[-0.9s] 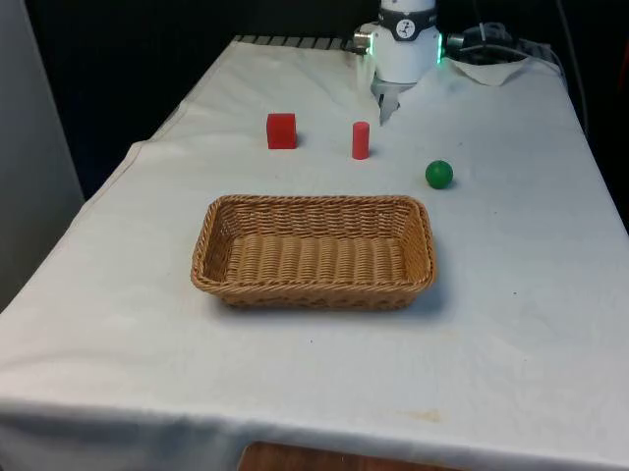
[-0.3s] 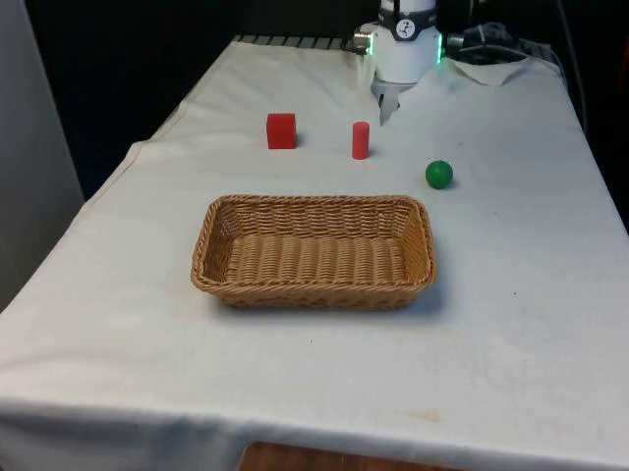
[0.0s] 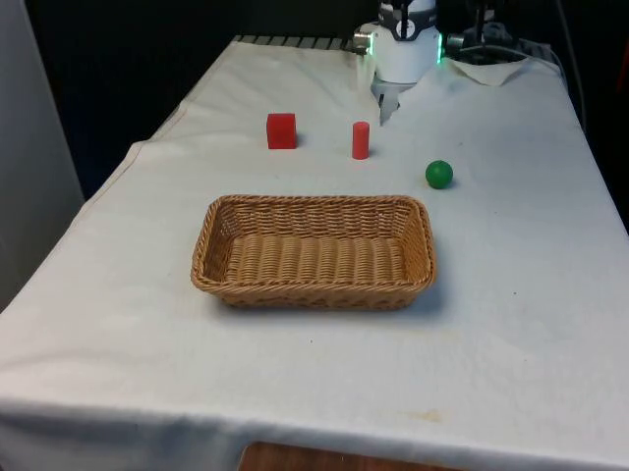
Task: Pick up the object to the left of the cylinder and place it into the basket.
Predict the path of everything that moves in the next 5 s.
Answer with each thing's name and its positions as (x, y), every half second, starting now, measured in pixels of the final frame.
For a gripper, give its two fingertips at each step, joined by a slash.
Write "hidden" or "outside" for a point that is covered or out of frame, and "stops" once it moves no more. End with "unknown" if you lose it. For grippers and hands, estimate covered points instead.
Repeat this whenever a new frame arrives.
green ball: (439, 175) (439, 175) (439, 175) (439, 175) (439, 175) (437, 175) (426, 175) (420, 172) (421, 158) (417, 150) (409, 150)
black two-finger gripper: (404, 38)/(479, 41) (412, 66)/(483, 67) (413, 99)/(480, 102) (411, 125)/(474, 128) (405, 148)/(465, 152) (399, 165)/(455, 171) (402, 175)/(442, 179) (403, 178)/(434, 182) (404, 165)/(436, 169) (398, 158)/(433, 162) (389, 159)/(426, 164)

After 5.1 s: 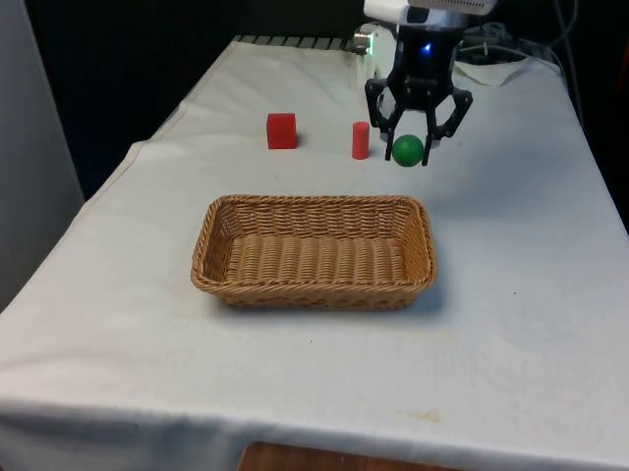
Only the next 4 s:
green ball: (408, 150) (390, 163) (359, 181) (322, 197) (298, 218) (245, 254) (234, 267) (236, 277) (236, 277)
black two-finger gripper: (387, 159)/(425, 165) (368, 172)/(407, 180) (338, 188)/(377, 197) (300, 204)/(339, 213) (277, 225)/(316, 234) (265, 215)/(337, 231) (267, 213)/(339, 228) (271, 179)/(343, 193) (273, 165)/(345, 176)

